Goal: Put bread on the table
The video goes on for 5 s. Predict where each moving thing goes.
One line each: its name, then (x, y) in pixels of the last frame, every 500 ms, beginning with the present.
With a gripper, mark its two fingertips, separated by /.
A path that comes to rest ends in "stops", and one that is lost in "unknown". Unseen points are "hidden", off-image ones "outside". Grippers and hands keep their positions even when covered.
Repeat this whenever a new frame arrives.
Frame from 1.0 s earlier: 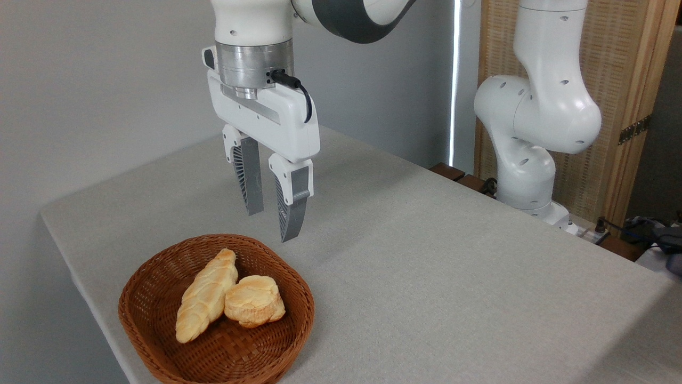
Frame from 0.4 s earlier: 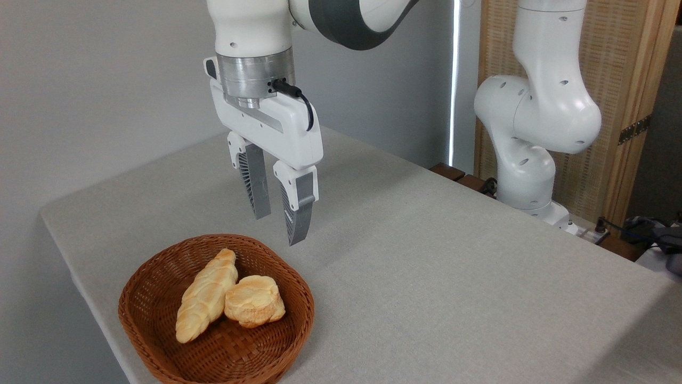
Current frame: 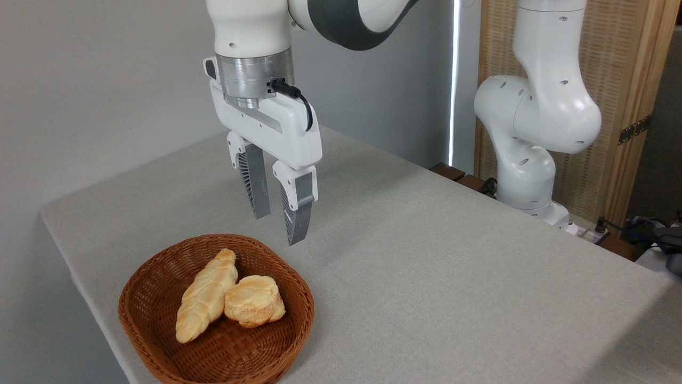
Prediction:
round bread roll: (255, 301) (255, 301) (255, 301) (255, 301) (255, 301) (254, 300) (251, 294) (248, 287) (250, 278) (277, 257) (298, 245)
robot gripper: (262, 217)/(296, 243) (262, 217)/(296, 243) (243, 245)/(274, 274) (242, 263)/(266, 293) (247, 278)/(263, 307) (251, 288)/(259, 316) (247, 280)/(255, 307) (244, 273)/(251, 298) (246, 263)/(254, 287) (271, 243)/(281, 266) (291, 232)/(303, 253)

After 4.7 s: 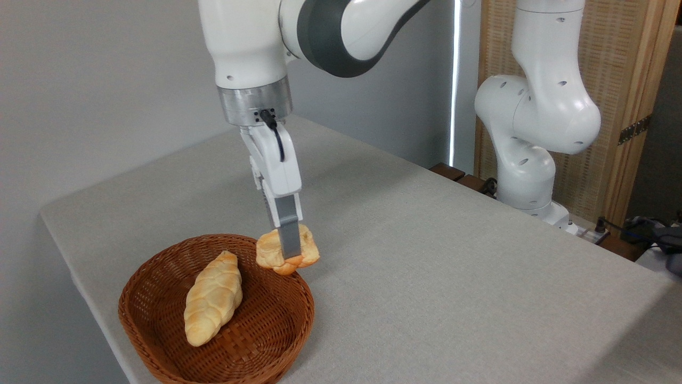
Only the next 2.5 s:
round bread roll: (288, 249) (306, 242) (320, 238) (324, 242) (328, 246) (328, 246)
robot gripper: (281, 236)/(292, 257) (297, 230)/(311, 250) (308, 225)/(325, 245) (303, 225)/(323, 249) (298, 225)/(320, 253) (264, 206)/(288, 235)

